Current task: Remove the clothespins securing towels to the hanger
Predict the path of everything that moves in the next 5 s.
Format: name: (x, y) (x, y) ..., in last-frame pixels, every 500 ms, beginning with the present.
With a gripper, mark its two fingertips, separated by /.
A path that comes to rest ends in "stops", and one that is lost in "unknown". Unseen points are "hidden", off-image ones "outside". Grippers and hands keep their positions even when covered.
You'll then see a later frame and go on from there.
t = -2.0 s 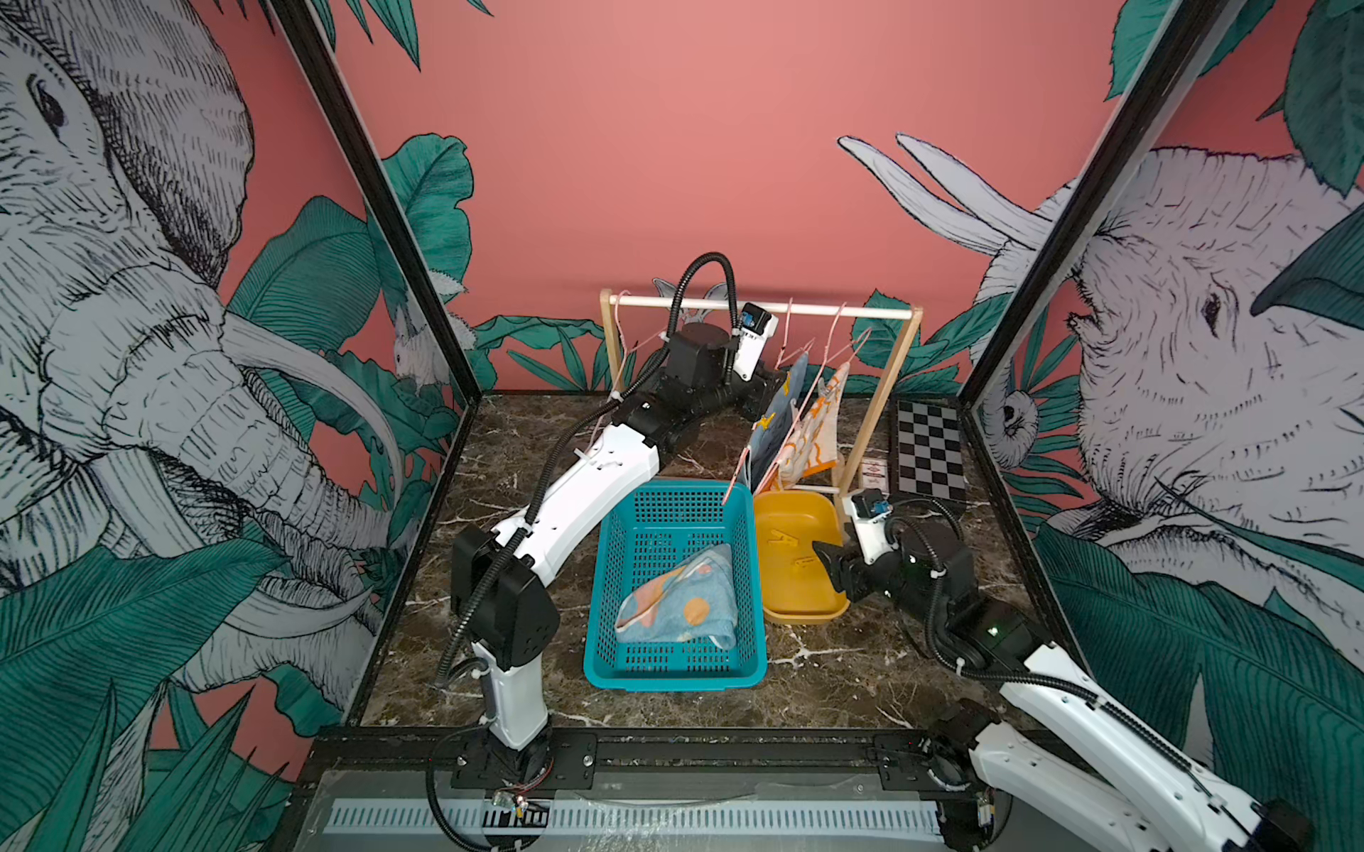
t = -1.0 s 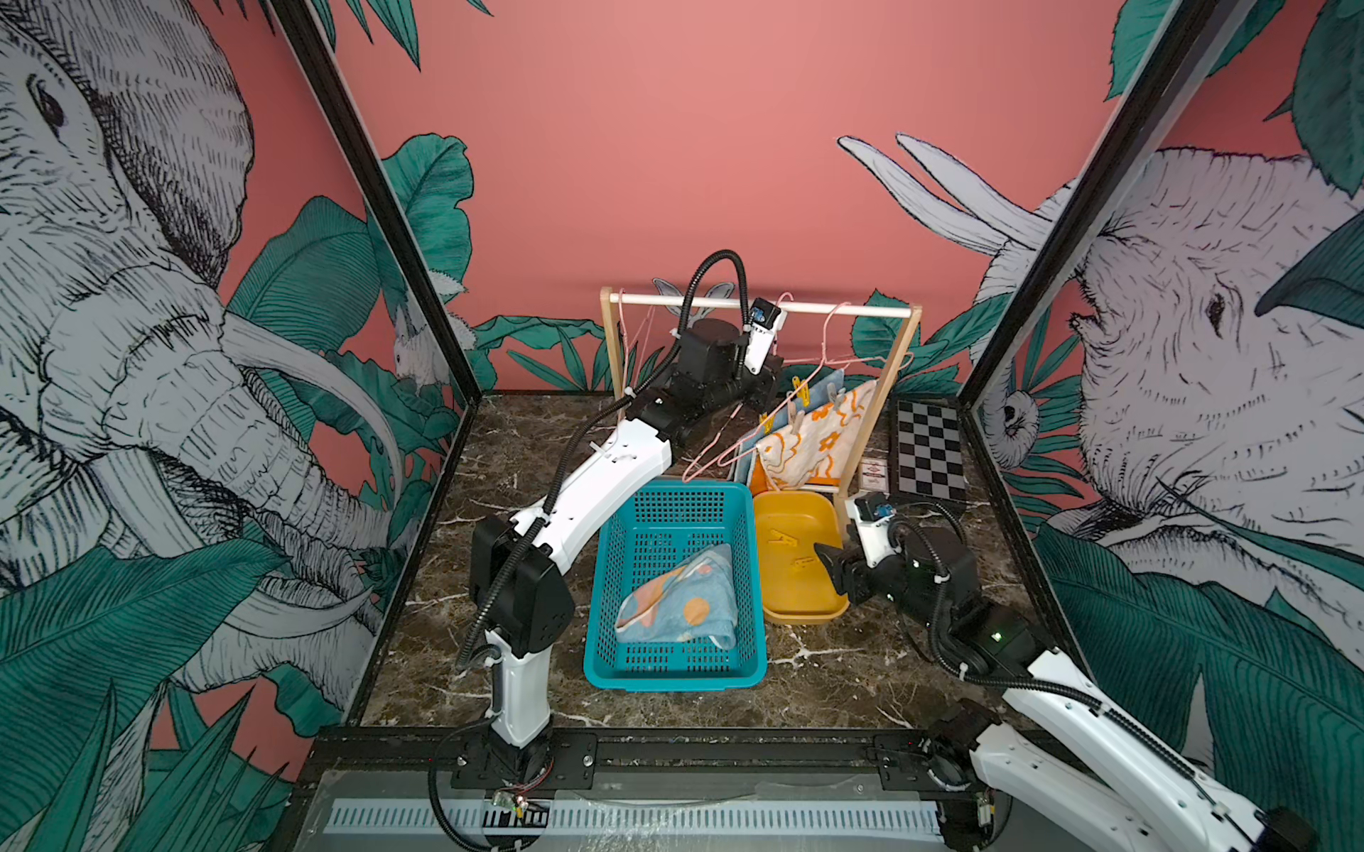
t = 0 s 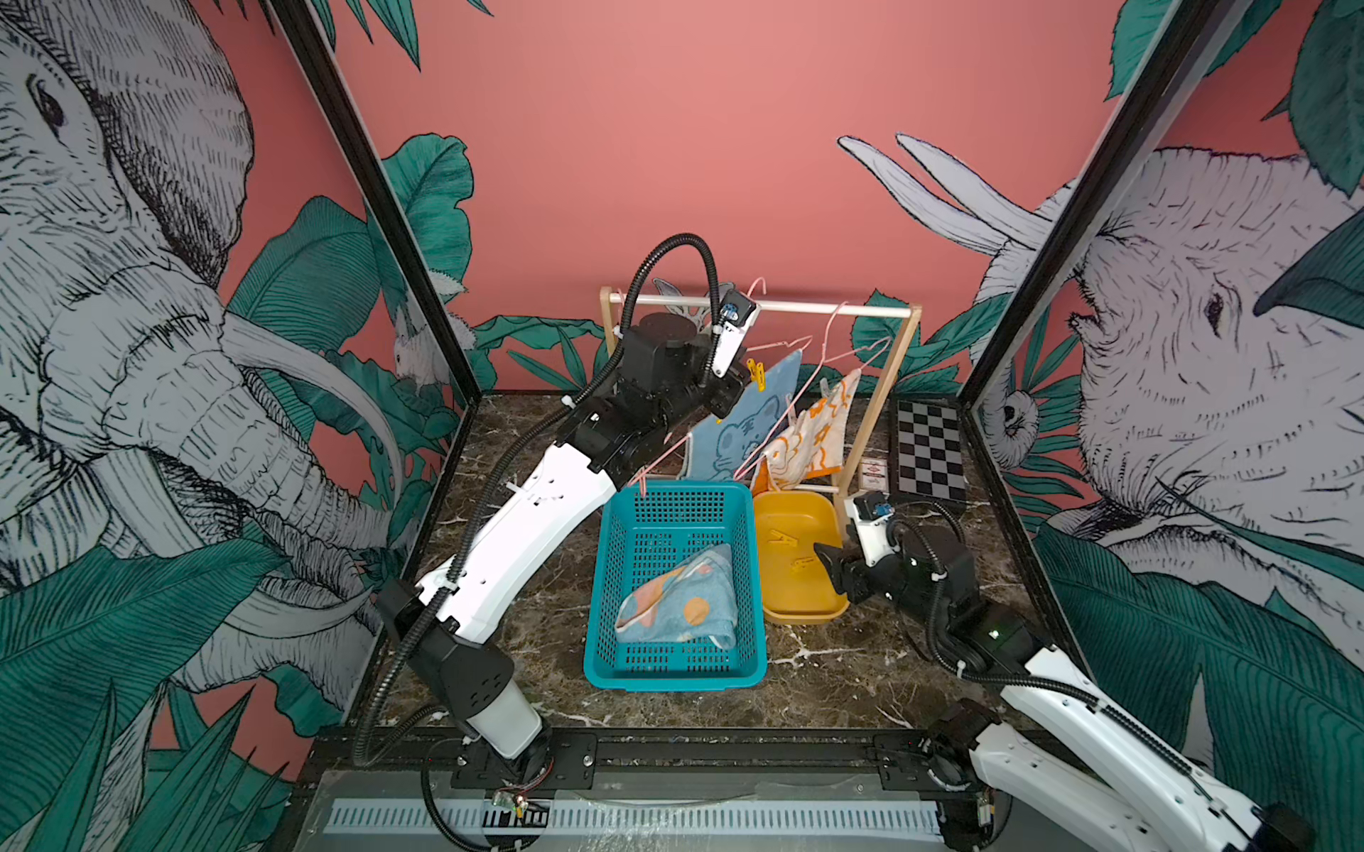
pink wire hanger: (716, 388) (667, 394) (661, 416) (655, 438) (654, 459) (676, 477) stops
blue bear towel: (740, 424) (695, 435) (693, 461) (690, 488) (692, 513) (708, 535) stops
yellow clothespin: (757, 375) (710, 379) (711, 404) (713, 429) (720, 455) (748, 481) stops
yellow clothespin: hidden hidden hidden hidden (660, 488) (680, 503) stops
robot's left gripper: (740, 347)/(741, 348) (687, 359)/(688, 360) (676, 369)/(677, 370) (673, 394)/(674, 395) (689, 427)/(690, 429) (712, 446)/(712, 448) stops
robot's right gripper: (817, 544)/(847, 529) (814, 544)/(844, 529) (813, 539)/(843, 523) (800, 543)/(825, 520) (781, 534)/(799, 500) (769, 521)/(782, 482) (751, 516)/(762, 477) (743, 529)/(752, 488) (746, 538)/(754, 497) (755, 531)/(770, 490) (746, 530)/(758, 489)

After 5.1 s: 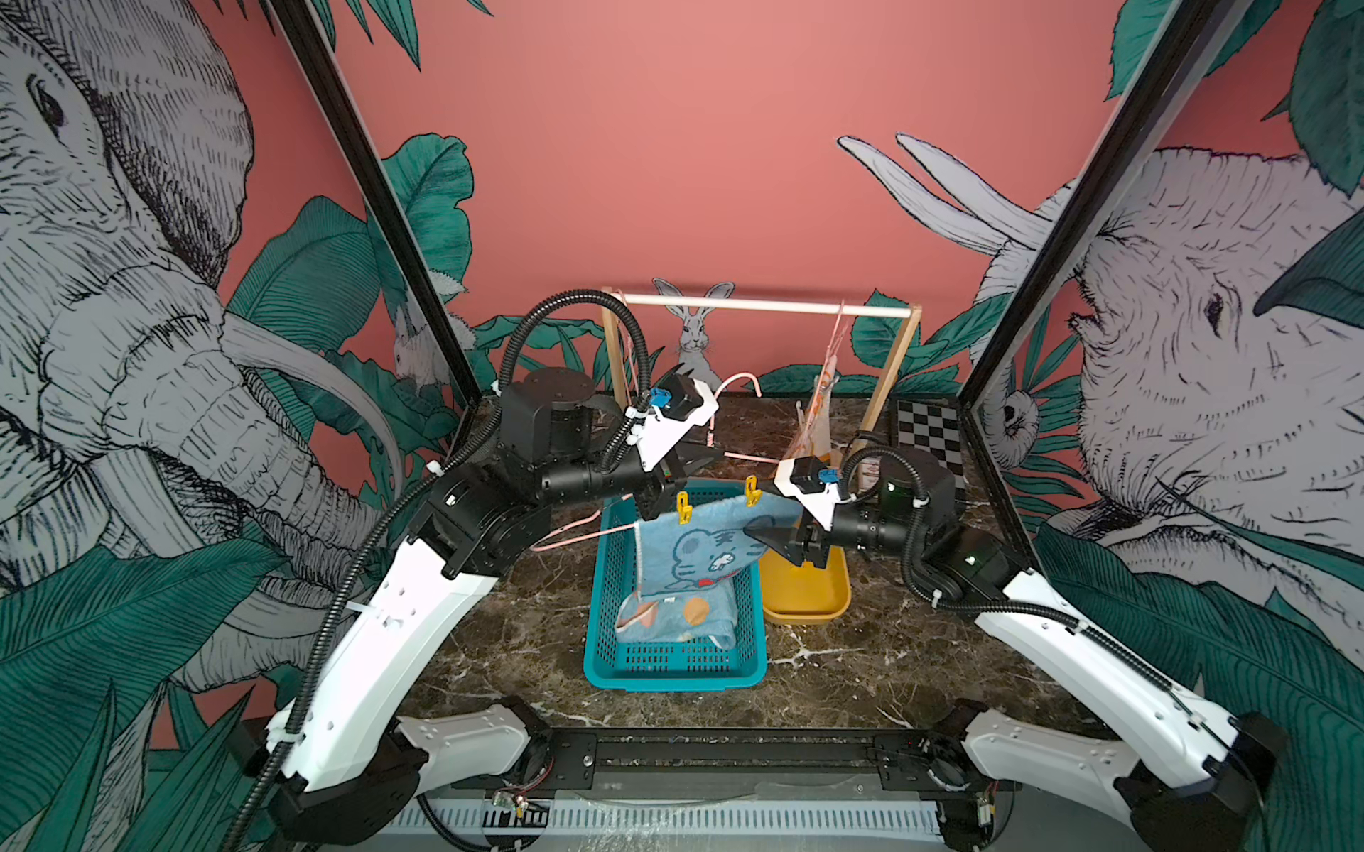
yellow clothespin: (750, 490) (748, 501) (751, 503) (754, 505) (754, 506) (754, 507) (754, 507) (754, 506) (756, 505) (785, 510) (806, 532)
robot's left gripper: (721, 450)/(722, 452) (716, 443)/(717, 445) (723, 452)/(723, 453) (724, 456)/(724, 457) (724, 457)/(724, 459) (724, 459)/(725, 460) (725, 458)/(725, 460) (724, 456)/(725, 458) (716, 444)/(717, 445) (702, 439)/(703, 440) (693, 436)/(695, 438)
robot's right gripper: (743, 531)/(755, 489) (741, 529)/(750, 494) (741, 526)/(751, 491) (743, 521)/(748, 496) (743, 524)/(747, 503) (745, 516)/(746, 508) (746, 510)/(747, 504) (747, 507)/(748, 502) (755, 501)/(757, 496) (784, 506)/(786, 501) (803, 533)/(806, 530)

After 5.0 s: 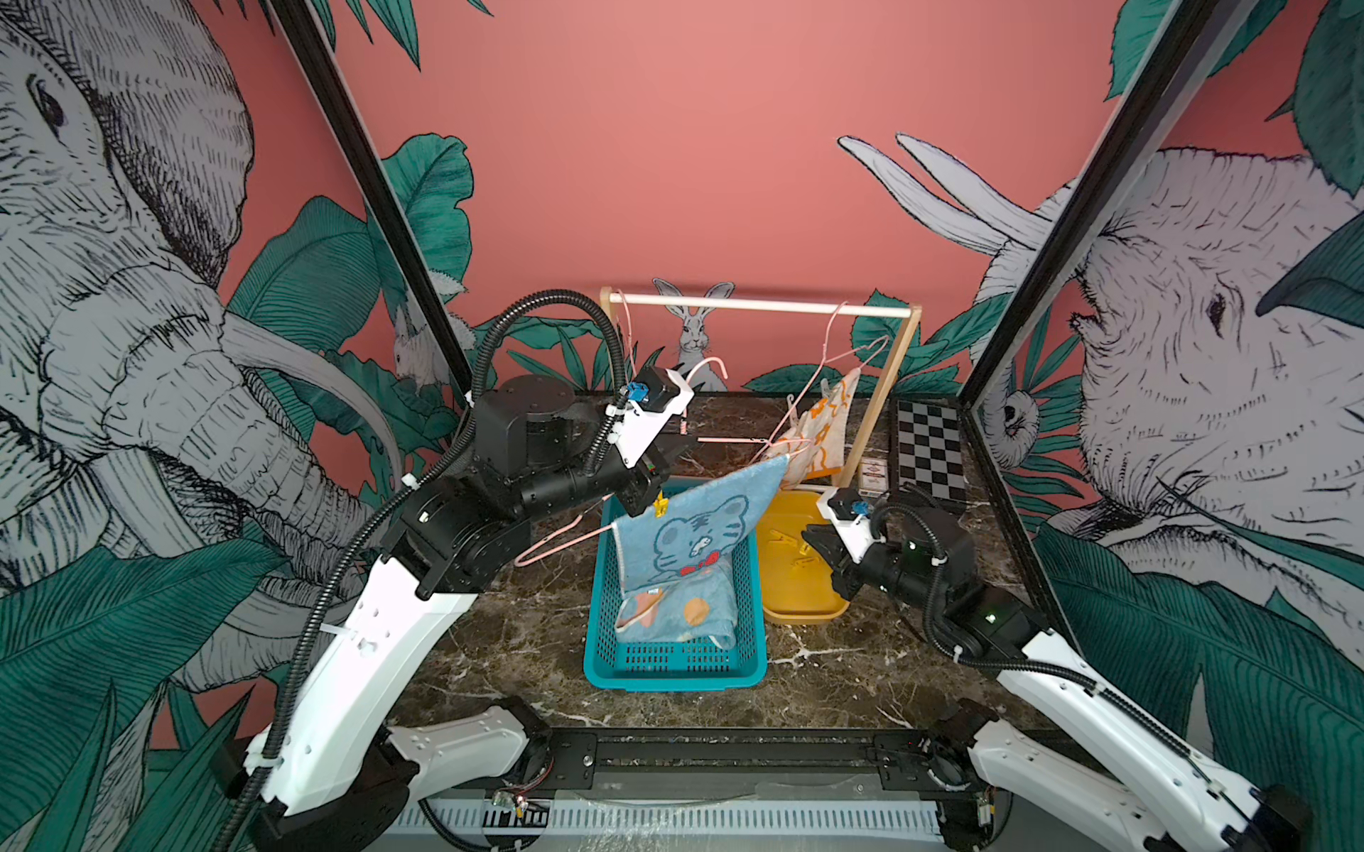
pink wire hanger: (659, 471) (659, 471) (656, 471) (658, 475) (659, 479) (663, 475) (678, 481) (682, 482) stops
blue bear towel: (690, 528) (690, 528) (688, 528) (690, 532) (690, 535) (693, 532) (697, 547) (700, 549) stops
yellow clothespin: (806, 532) (799, 543) (793, 552) (789, 558) (789, 564) (789, 564) hidden hidden hidden (789, 564) (789, 564)
yellow clothespin: (661, 503) (661, 503) (656, 505) (658, 507) (659, 511) (663, 509) (678, 513) (683, 515) (689, 516) stops
robot's left gripper: (693, 436)/(695, 438) (693, 436)/(694, 438) (692, 437)/(693, 439) (692, 440)/(694, 442) (694, 445)/(695, 447) (695, 441)/(696, 442) (713, 450)/(714, 451) (727, 453)/(727, 454) stops
robot's right gripper: (803, 533)/(806, 530) (799, 539)/(802, 536) (791, 550)/(796, 547) (785, 553)/(795, 548) (784, 552)/(804, 539) (776, 549)/(793, 521) (733, 550)/(741, 508) (710, 543)/(715, 498) (697, 544)/(699, 499) (690, 542)/(690, 509) (687, 538)/(686, 517)

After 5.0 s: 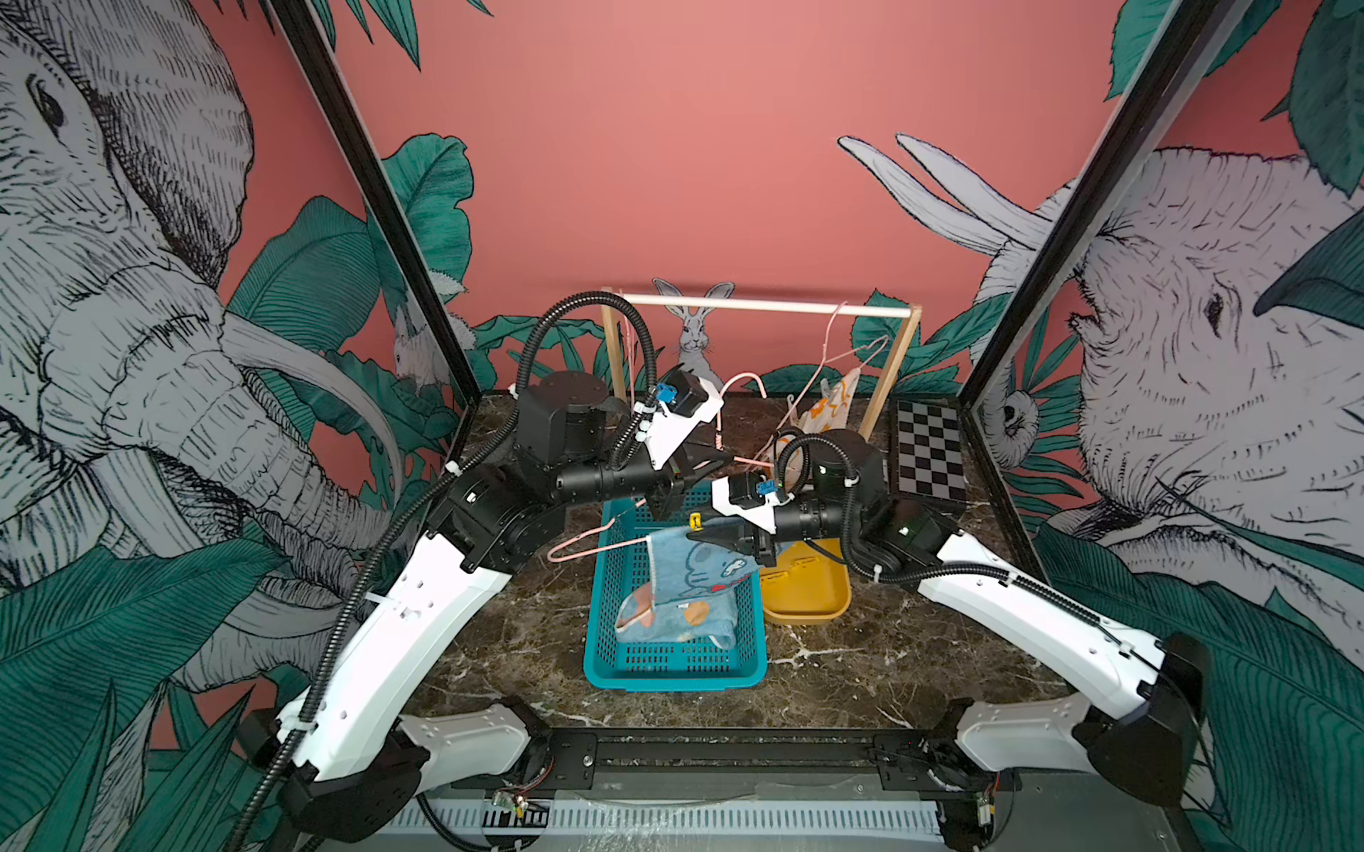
yellow clothespin: (695, 520) (695, 520) (708, 515) (721, 510) (744, 511) (781, 520) (803, 530) (801, 540) (797, 548) (791, 560) (791, 566)
robot's left gripper: (730, 454)/(731, 456) (730, 455)/(731, 457) (728, 453)/(729, 454) (722, 448)/(723, 449) (711, 444)/(712, 445) stops
robot's right gripper: (687, 538)/(686, 517) (687, 529)/(687, 519) (687, 521)/(687, 511) (702, 517)/(703, 507) (734, 516)/(737, 505) (777, 524)/(782, 515) (803, 535)/(810, 530) (801, 536)/(808, 532) (795, 544)/(803, 540) (787, 555)/(801, 549) (790, 537)/(809, 527)

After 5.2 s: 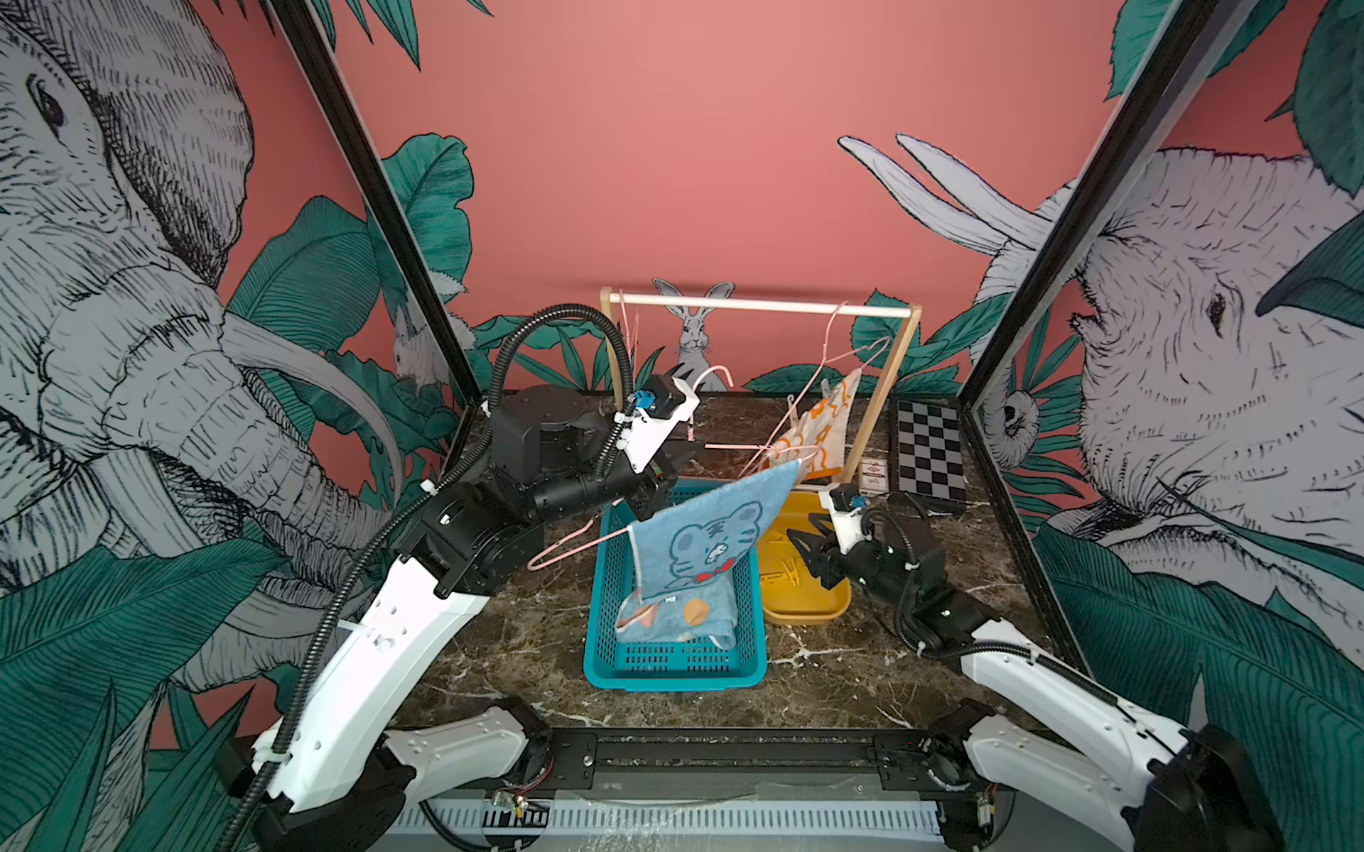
robot's right gripper: (789, 532)/(809, 518) (775, 528)/(792, 510) (777, 512)/(781, 507) (776, 510)/(778, 508) (773, 517)/(775, 513) (776, 518)/(787, 505) (787, 502)/(805, 481) (779, 516)/(790, 492) (775, 521)/(783, 502) (769, 520)/(773, 512) (767, 514)/(771, 507)

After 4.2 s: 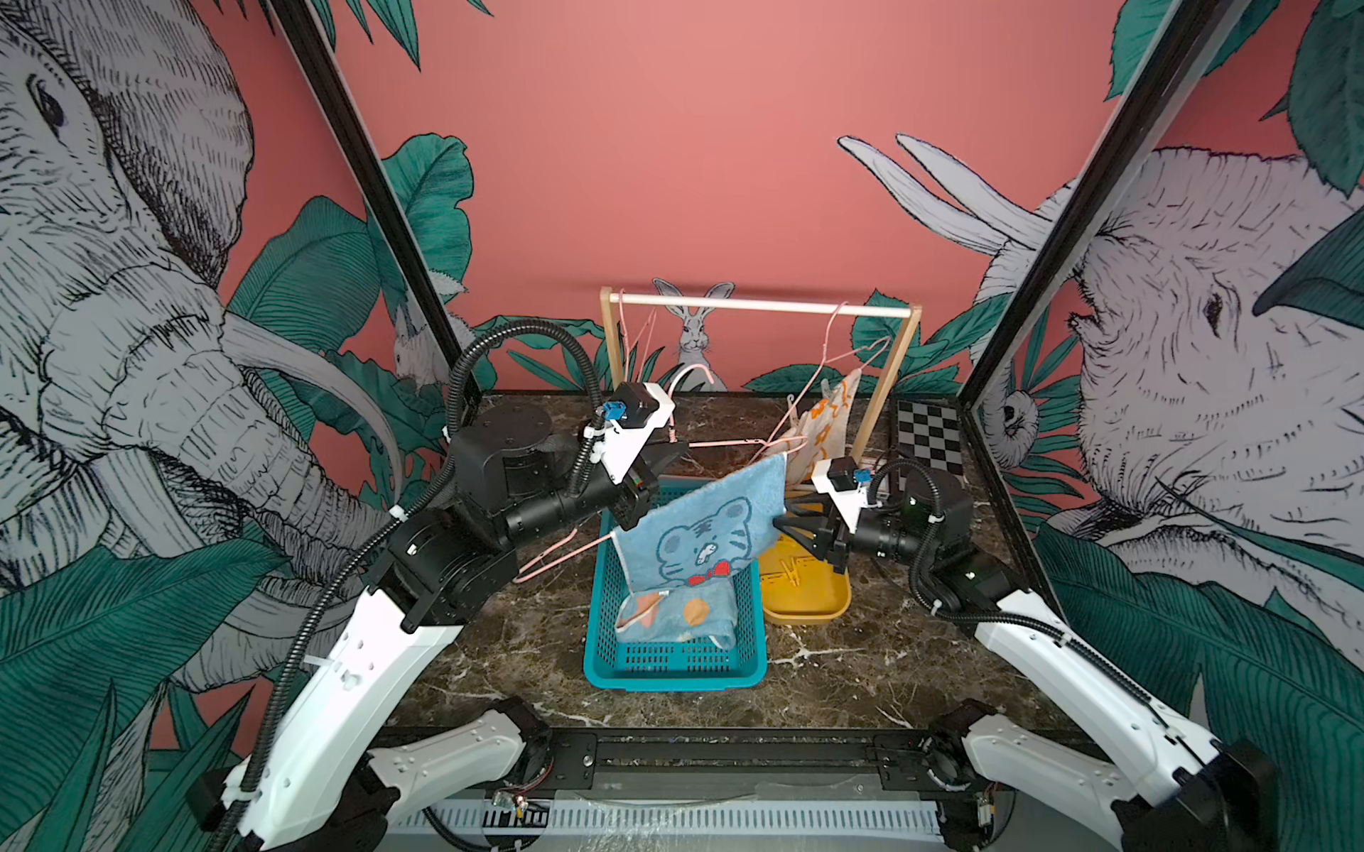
pink wire hanger: (650, 475) (651, 477) (652, 479) (644, 473) (605, 460) (571, 445) (554, 437) (547, 435) (546, 435) (553, 437) (577, 441)
blue bear towel: (701, 530) (701, 532) (701, 534) (697, 528) (678, 518) (665, 522) (651, 527) (669, 576) (678, 605) stops
robot's left gripper: (682, 440)/(683, 441) (685, 443)/(687, 444) (689, 447)/(690, 448) (679, 437)/(680, 439) (631, 424)/(633, 425) (591, 412)/(593, 413) (567, 405)/(569, 406) (557, 404)/(559, 405) (561, 404)/(562, 405) (566, 406)/(568, 407) (587, 412)/(589, 413)
robot's right gripper: (773, 522)/(779, 506) (767, 519)/(769, 513) (768, 512)/(772, 504) (768, 509)/(769, 507) (757, 525)/(757, 523) (757, 544)/(758, 542) (761, 550)/(762, 549) (767, 547)/(768, 545) (734, 557)/(734, 556) (697, 563)/(698, 561) (693, 568)/(703, 548)

